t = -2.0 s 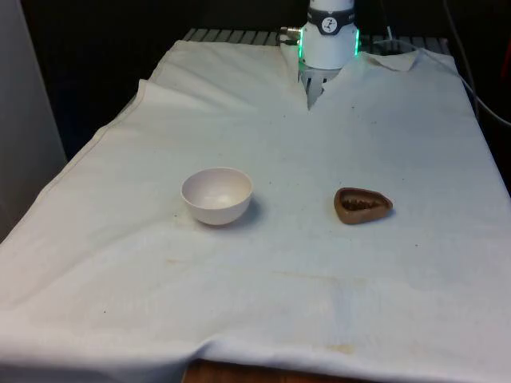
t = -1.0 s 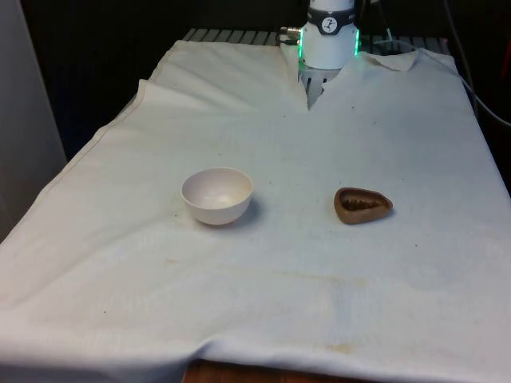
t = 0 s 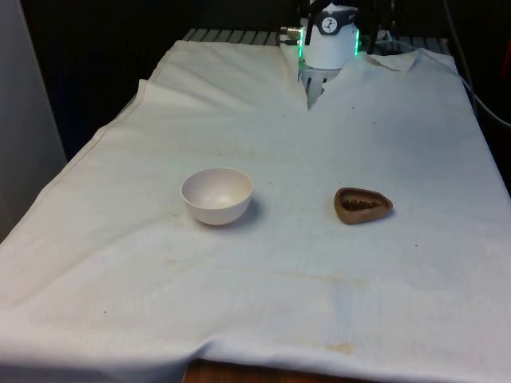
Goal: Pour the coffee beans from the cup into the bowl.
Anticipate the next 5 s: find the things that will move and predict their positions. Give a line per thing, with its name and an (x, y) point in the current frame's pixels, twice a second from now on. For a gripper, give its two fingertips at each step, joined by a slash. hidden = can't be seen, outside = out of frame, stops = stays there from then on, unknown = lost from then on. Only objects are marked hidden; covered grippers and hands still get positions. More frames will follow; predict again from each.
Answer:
black two-finger gripper: (307, 45)/(370, 53) (309, 70)/(372, 76) (312, 96)/(374, 99) (315, 122)/(376, 122) (316, 145)/(377, 143) (315, 173)/(374, 172) (308, 188)/(366, 185) (303, 199)/(360, 193) (302, 203)/(358, 196) (303, 206)/(359, 200) (302, 210)/(358, 205)

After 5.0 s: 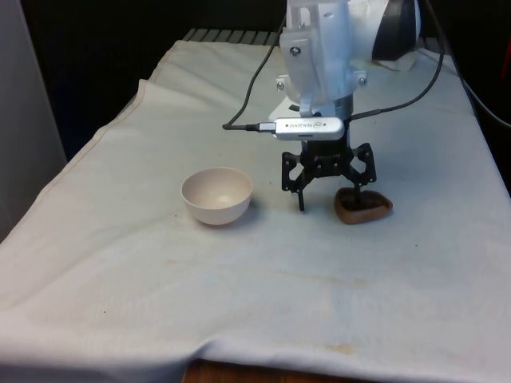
brown wooden cup: (362, 206) (362, 206) (357, 206) (357, 205) (360, 199) (359, 181) (349, 164) (332, 150) (312, 135) (285, 123) (253, 118)
coffee beans: (359, 205) (359, 205) (355, 206) (356, 205) (358, 197) (357, 179) (348, 163) (330, 149) hidden hidden hidden
black two-finger gripper: (302, 210)/(358, 205) (304, 211)/(360, 206) (322, 214)/(349, 205) (328, 215)/(344, 203) (329, 207)/(344, 195) (328, 190)/(343, 178) (318, 174)/(333, 161) (300, 159)/(316, 146) (279, 143)/(295, 130) (251, 130)/(267, 117) (219, 124)/(236, 111)

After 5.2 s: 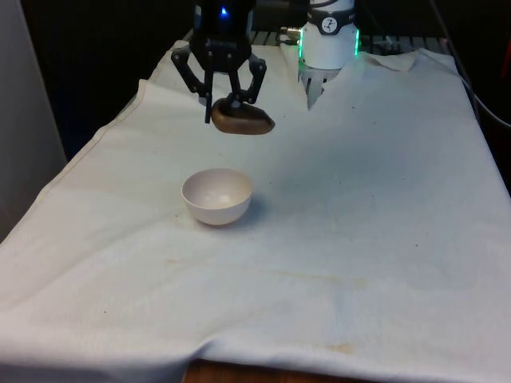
brown wooden cup: (241, 117) (212, 117) (197, 116) (183, 116) (173, 118) (173, 122) (175, 123) (181, 124) (184, 124) (188, 122) (196, 123)
coffee beans: hidden hidden hidden hidden hidden hidden hidden hidden (214, 204) (215, 182) (216, 159)
black two-finger gripper: (207, 122)/(224, 109) (178, 120)/(197, 108) (163, 117)/(183, 106) (148, 114)/(169, 105) (139, 113)/(161, 105) (140, 113)/(162, 107) (143, 111)/(166, 106) (151, 110)/(174, 106) (156, 105)/(179, 105) (164, 101)/(186, 103) (176, 99)/(196, 104)

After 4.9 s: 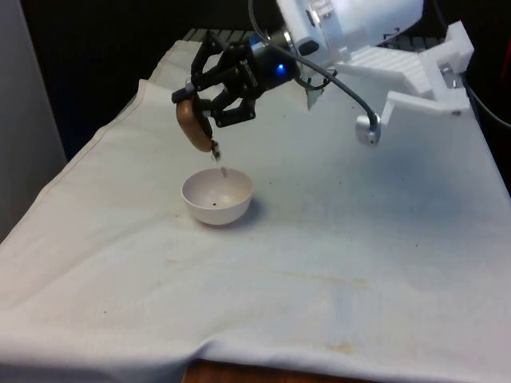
brown wooden cup: (195, 123) (203, 125) (201, 124) (197, 124) (196, 124) (198, 128) (202, 132) (207, 128) (219, 104) (239, 99) (257, 110)
coffee beans: (216, 152) (217, 189) (218, 203) stops
black two-finger gripper: (173, 99)/(194, 104) (185, 100)/(204, 106) (186, 97)/(204, 105) (185, 94)/(202, 105) (186, 93)/(201, 105) (188, 96)/(203, 108) (191, 101)/(206, 113) (196, 97)/(211, 108) (207, 70)/(223, 82) (225, 64)/(241, 76) (243, 77)/(259, 87)

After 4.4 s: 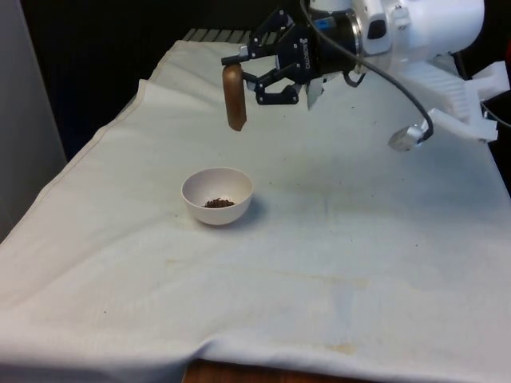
brown wooden cup: (235, 97) (254, 108) (272, 118) (281, 127) (287, 136) (293, 144) (294, 151) (295, 158) (296, 163) (297, 168) (297, 172)
black two-finger gripper: (222, 61)/(238, 74) (240, 75)/(255, 85) (257, 88)/(273, 96) (263, 100)/(280, 106) (267, 111)/(285, 116) (271, 122)/(289, 125) (270, 131)/(289, 133) (270, 141)/(289, 141) (270, 148)/(289, 146) (269, 155)/(289, 152) (269, 161)/(289, 158)

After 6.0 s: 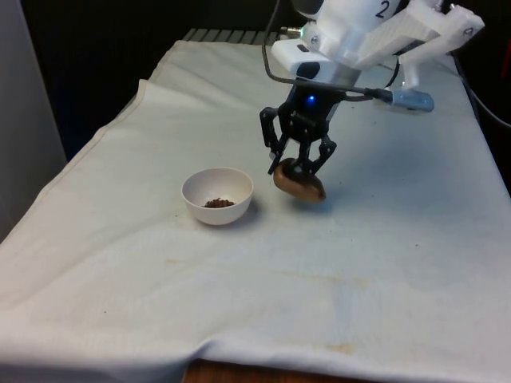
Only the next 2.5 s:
black two-finger gripper: (269, 173)/(290, 168) (270, 178)/(290, 172) (270, 181)/(291, 175) (270, 184)/(291, 176) (270, 187)/(291, 178) (270, 189)/(291, 180)

